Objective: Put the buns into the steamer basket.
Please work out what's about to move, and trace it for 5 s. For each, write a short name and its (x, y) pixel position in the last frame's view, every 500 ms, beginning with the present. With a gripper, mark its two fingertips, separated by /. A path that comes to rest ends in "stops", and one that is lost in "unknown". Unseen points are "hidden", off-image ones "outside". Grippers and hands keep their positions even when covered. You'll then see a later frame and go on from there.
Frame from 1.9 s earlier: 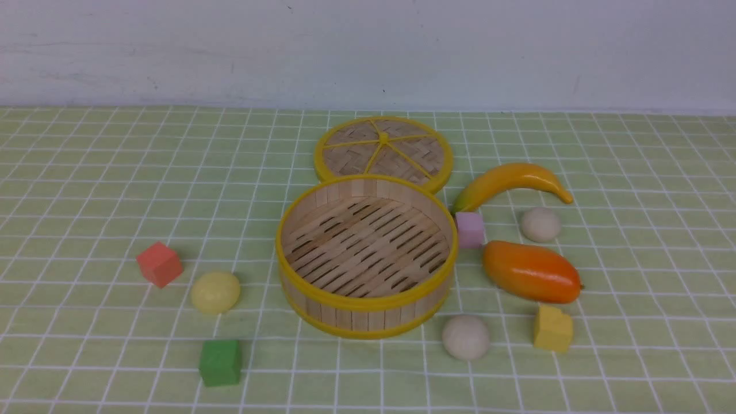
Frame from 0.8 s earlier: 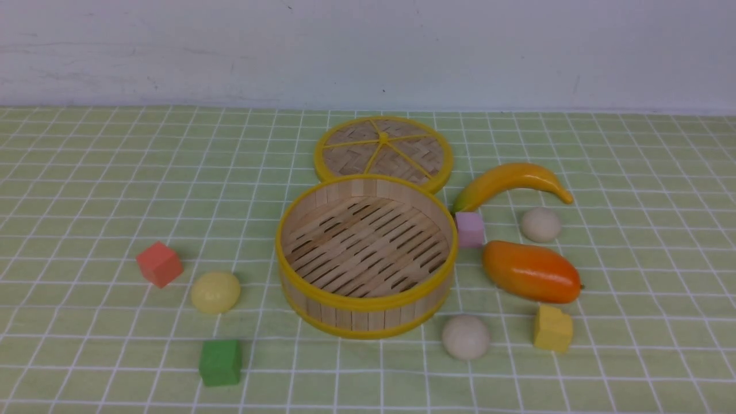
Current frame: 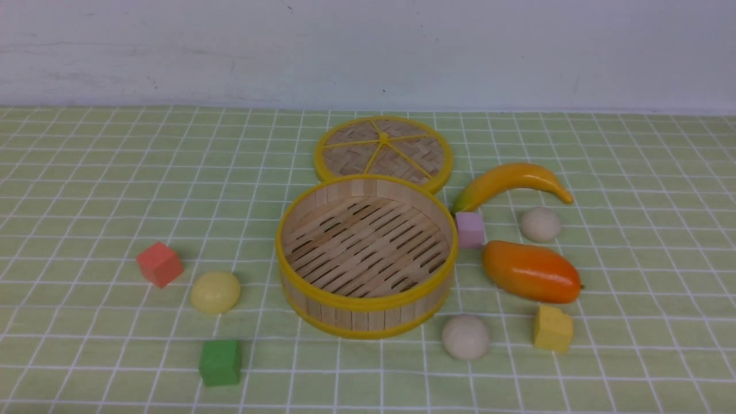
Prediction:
yellow bun: (215, 292) (215, 292) (215, 292) (215, 292) (215, 292) (215, 292) (215, 292) (215, 293) (216, 294) (216, 294) (221, 273)
robot's left gripper: outside outside outside outside (107, 314)/(135, 303) (152, 263)/(177, 255) (178, 265)/(204, 264) (202, 270)/(225, 269) (206, 287)/(228, 285) (218, 284)/(219, 284) (212, 267)/(212, 267)

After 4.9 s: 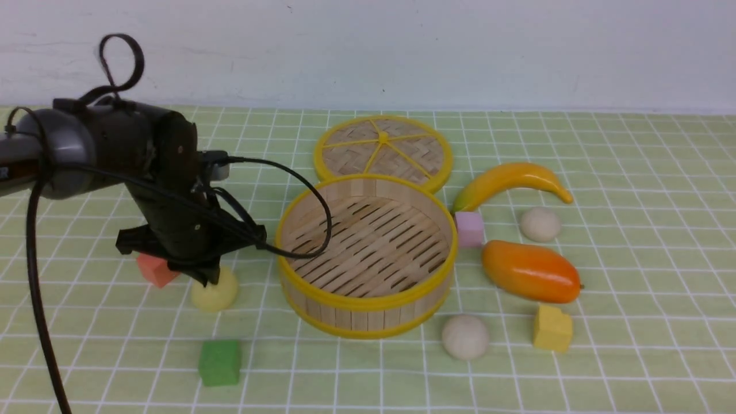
yellow bun: (214, 289) (250, 213) (314, 222) (321, 243) stops
robot's left gripper: (214, 277)/(214, 277) (245, 200)/(245, 200) (313, 209)/(314, 209) (313, 229)/(323, 225) (292, 196)/(323, 184) (115, 111)/(137, 106) outside (37, 394)/(37, 394) outside outside outside

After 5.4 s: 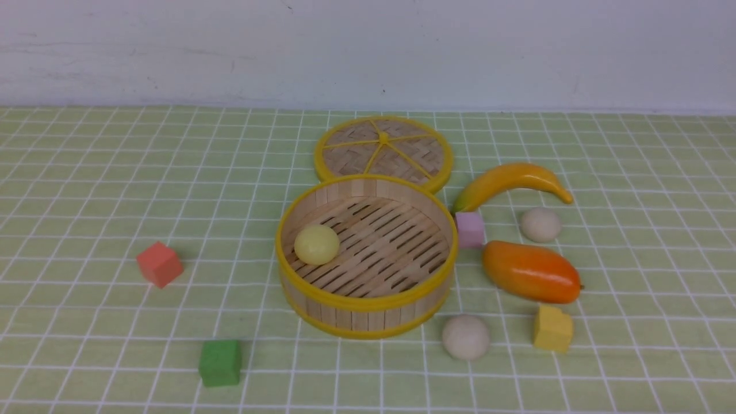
robot's right gripper: outside outside outside outside outside (734, 177)/outside (620, 177)/(643, 180) (541, 201)/(561, 201) (539, 200)/(558, 199) (533, 209)/(552, 208) (540, 211)/(545, 211)

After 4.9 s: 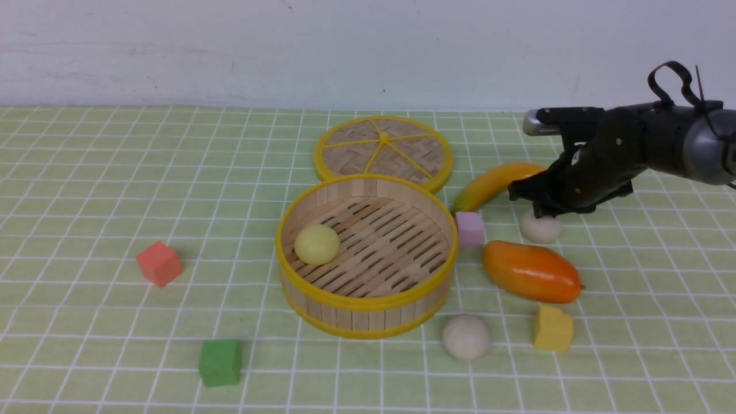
white bun: (541, 225) (511, 208) (478, 194) (431, 212) (400, 223) stops
white bun: (466, 337) (466, 337) (466, 337) (466, 337) (465, 337) (465, 337) (464, 337) (463, 339) (465, 340) (468, 339) (458, 291)
robot's right gripper: (535, 210)/(550, 209) (544, 199)/(545, 199) (475, 176)/(476, 176) (405, 190)/(406, 190) (403, 189)/(434, 182) (448, 275)/(491, 258) (466, 324)/(486, 311) (453, 321)/(467, 315) (450, 325)/(473, 316) (455, 336)/(474, 328) (486, 314)/(489, 313)

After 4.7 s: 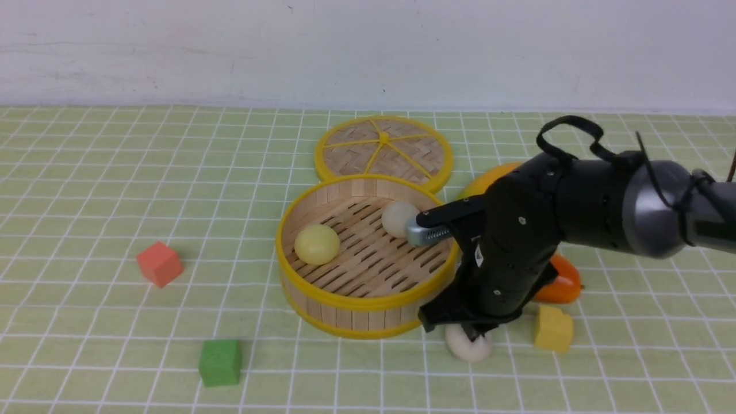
white bun: (469, 340) (449, 248) (396, 275) stops
robot's right gripper: (467, 331)/(470, 329) (451, 240)/(453, 239) (395, 274)/(400, 272) (398, 251)/(441, 237) (542, 217)/(581, 210) (663, 319)/(663, 319) outside outside outside stops

